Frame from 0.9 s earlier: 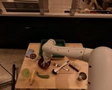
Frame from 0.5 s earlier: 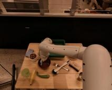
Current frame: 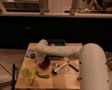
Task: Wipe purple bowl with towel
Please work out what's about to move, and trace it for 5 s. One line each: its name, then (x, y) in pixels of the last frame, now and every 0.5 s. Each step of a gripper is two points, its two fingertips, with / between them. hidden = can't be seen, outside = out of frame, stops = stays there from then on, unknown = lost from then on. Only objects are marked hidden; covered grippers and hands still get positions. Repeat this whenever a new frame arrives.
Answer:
small grey towel: (39, 64) (43, 66) (46, 65) (44, 63) (43, 63) (45, 64) (46, 65) (44, 63) (41, 64) (42, 67) (45, 66)
robot's right gripper: (40, 64)/(39, 63) (45, 66)/(44, 64) (49, 65)/(48, 63) (46, 62)/(45, 61) (42, 63)/(41, 62) (43, 67)/(42, 65) (48, 66)/(47, 64) (46, 62)/(45, 61) (43, 63)/(42, 62) (44, 66)/(43, 65) (48, 66)/(47, 65)

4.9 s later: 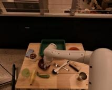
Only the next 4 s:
small grey towel: (45, 67) (46, 64) (42, 64) (42, 66) (46, 67) (46, 65) (44, 63) (42, 63) (42, 64)
robot's right gripper: (47, 67)/(46, 65) (48, 63)/(47, 62) (44, 63)/(43, 62) (43, 66)/(42, 64) (48, 67)/(47, 65) (49, 64)/(48, 63) (46, 62)/(45, 61) (43, 62)/(42, 61) (44, 64)/(43, 62)

